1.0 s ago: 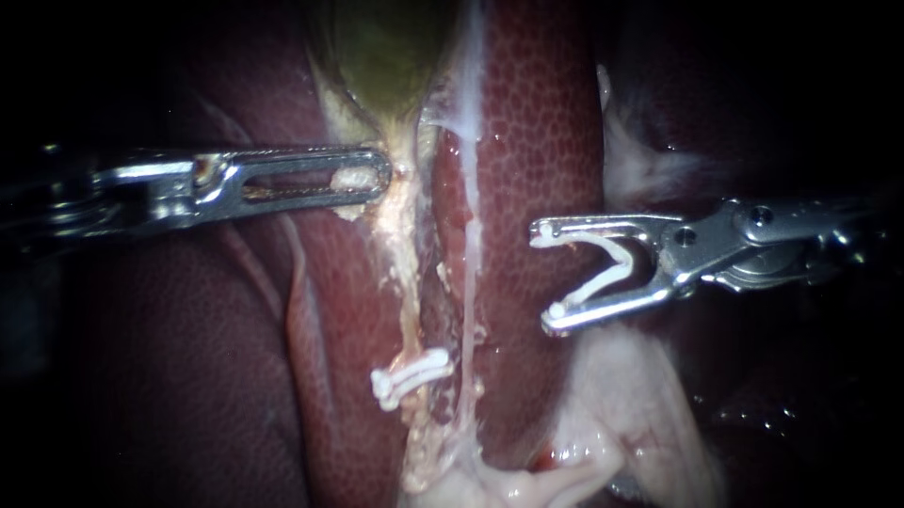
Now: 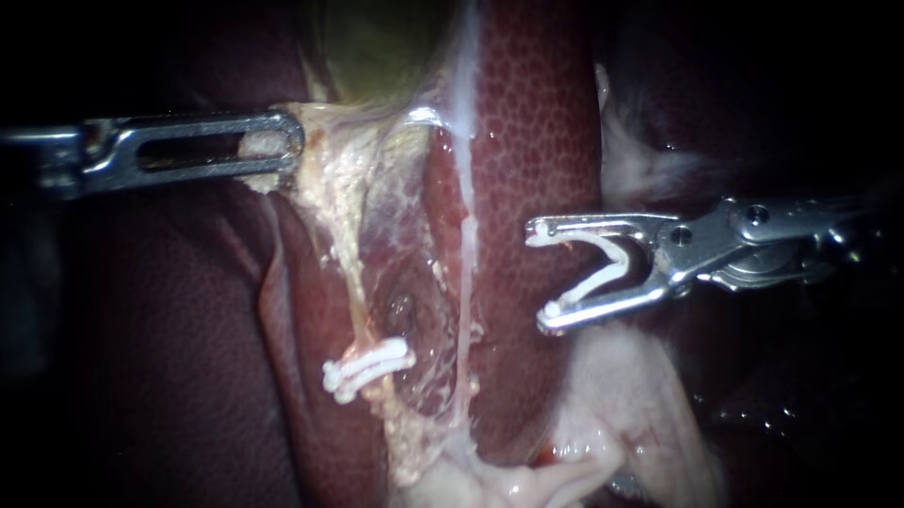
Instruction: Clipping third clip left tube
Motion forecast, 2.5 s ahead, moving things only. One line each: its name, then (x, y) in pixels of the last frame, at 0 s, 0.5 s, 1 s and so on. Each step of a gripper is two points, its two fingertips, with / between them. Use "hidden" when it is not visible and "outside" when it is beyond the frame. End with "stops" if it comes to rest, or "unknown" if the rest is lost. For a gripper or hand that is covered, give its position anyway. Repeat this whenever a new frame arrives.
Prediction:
white surgical clip: (582, 265) (489, 267) (398, 295) (360, 323) (341, 315) (340, 316)
right gripper: (527, 227)/(540, 326) (438, 230)/(444, 322) (359, 255)/(356, 340) (311, 291)/(316, 381) (290, 286)/(299, 365) (289, 309)/(295, 340)

